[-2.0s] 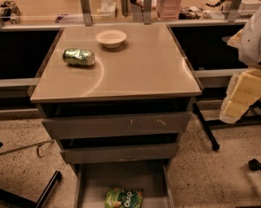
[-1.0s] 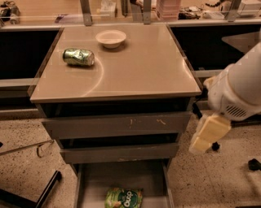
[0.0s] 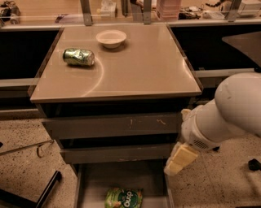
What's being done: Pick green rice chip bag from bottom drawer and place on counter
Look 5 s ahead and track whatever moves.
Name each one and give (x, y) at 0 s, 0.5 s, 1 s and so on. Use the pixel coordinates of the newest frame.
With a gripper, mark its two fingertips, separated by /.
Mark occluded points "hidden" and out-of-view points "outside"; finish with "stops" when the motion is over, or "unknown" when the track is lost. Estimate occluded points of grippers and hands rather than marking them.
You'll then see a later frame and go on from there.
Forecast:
robot gripper: (168, 173)/(183, 111) (146, 197)/(164, 140) (137, 206)/(155, 158) (135, 206)/(153, 163) (133, 206)/(150, 169) (131, 206)/(149, 173) (130, 206)/(148, 176) (129, 206)/(147, 178) (127, 206)/(145, 181) (126, 206)/(143, 183) (124, 206)/(139, 187)

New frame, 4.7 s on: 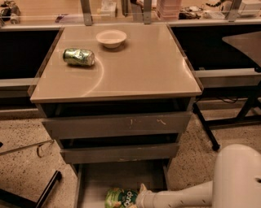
green rice chip bag: (124, 200) (124, 200) (123, 201) (121, 203) (119, 204) (119, 199) (119, 195) (119, 193) (115, 191) (106, 198) (104, 196)
robot gripper: (126, 206)/(142, 184) (123, 206)/(137, 189) (121, 206)/(133, 192) (120, 206)/(130, 194) (118, 206)/(124, 198) (119, 201)/(124, 192) (120, 197)/(126, 188) (119, 194)/(125, 185) (115, 193)/(121, 182) (105, 203)/(112, 192) (103, 200)/(111, 188)

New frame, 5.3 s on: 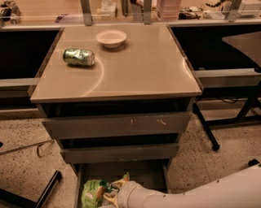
green rice chip bag: (105, 192) (102, 172) (99, 152) (99, 129) (105, 98) (117, 76) (119, 63) (109, 63) (102, 69) stops
robot gripper: (104, 196)/(112, 184) (101, 177)/(109, 164) (98, 158)/(106, 144) (97, 135)/(105, 120) (103, 104)/(111, 89) (114, 83)/(122, 68) (117, 68)/(124, 53) (107, 66)/(114, 52) (99, 70)/(106, 58) (99, 71)/(106, 59) (99, 71)/(106, 60)

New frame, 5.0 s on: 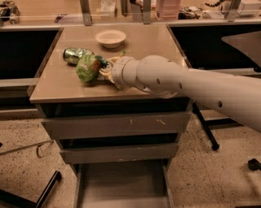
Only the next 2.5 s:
robot gripper: (99, 71)/(106, 60) (97, 76)/(109, 59) (94, 88)/(117, 50) (96, 90)/(124, 45) (101, 88)/(133, 39) (126, 88)/(162, 36)

